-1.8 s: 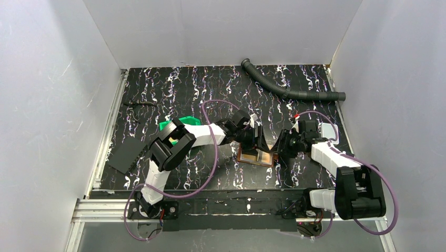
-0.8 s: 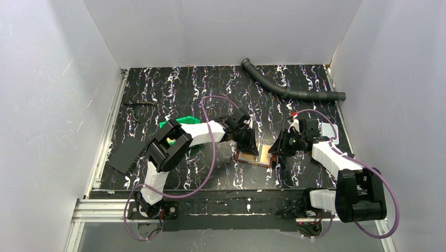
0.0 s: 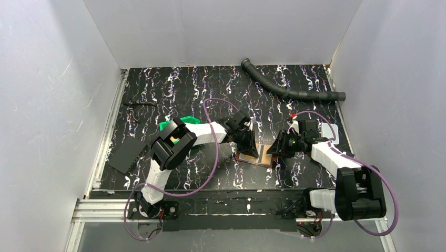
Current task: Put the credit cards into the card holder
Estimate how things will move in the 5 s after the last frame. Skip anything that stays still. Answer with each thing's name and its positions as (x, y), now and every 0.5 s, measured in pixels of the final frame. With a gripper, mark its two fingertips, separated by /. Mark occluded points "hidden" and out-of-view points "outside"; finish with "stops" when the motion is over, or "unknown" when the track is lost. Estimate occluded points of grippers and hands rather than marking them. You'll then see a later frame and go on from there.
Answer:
robot's left gripper: (258, 156)/(258, 156) (258, 156)/(259, 156) (258, 156)/(259, 156) (258, 157)/(259, 156) (258, 157)/(259, 156) (258, 157)/(259, 156) (258, 156)/(261, 156) (253, 146)/(258, 145) (219, 135)/(230, 134) (163, 134)/(182, 127) (154, 142)/(173, 132)
robot's right gripper: (267, 152)/(272, 154) (267, 151)/(272, 153) (268, 153)/(274, 155) (268, 152)/(272, 154) (267, 152)/(271, 154) (266, 152)/(268, 153) (267, 154)/(267, 154) (266, 150)/(268, 151) (247, 144)/(254, 146) (199, 122)/(205, 123) (176, 130)/(183, 131)

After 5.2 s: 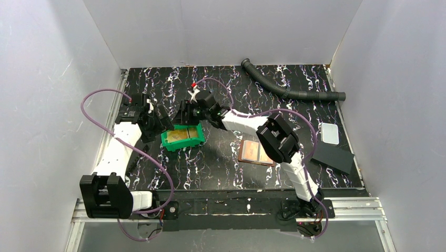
robot's left gripper: (155, 138)/(173, 129) (160, 143)/(169, 138) (162, 144)/(167, 142) (163, 144)/(166, 143) (163, 144)/(166, 143) (164, 144)/(166, 143) (165, 143)/(167, 142) (166, 143)/(168, 142) stops
robot's right gripper: (172, 123)/(179, 124) (178, 133)/(183, 133) (177, 133)/(181, 133) (173, 131)/(178, 131) (173, 134)/(178, 135) (170, 136)/(178, 135) (172, 139)/(182, 132) (175, 136)/(182, 131) (184, 131)/(184, 131) (189, 131)/(189, 131) (183, 129)/(189, 128)

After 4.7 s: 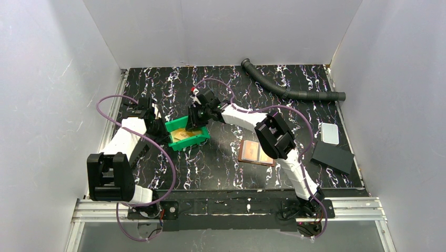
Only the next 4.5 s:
robot's right gripper: (186, 129)/(189, 129) (183, 129)/(189, 129) (182, 134)/(187, 134) (180, 133)/(185, 134) (183, 127)/(191, 127) (180, 134)/(189, 132) (178, 136)/(183, 136) (178, 134)/(180, 135) (183, 128)/(191, 128) (188, 132)/(196, 131)

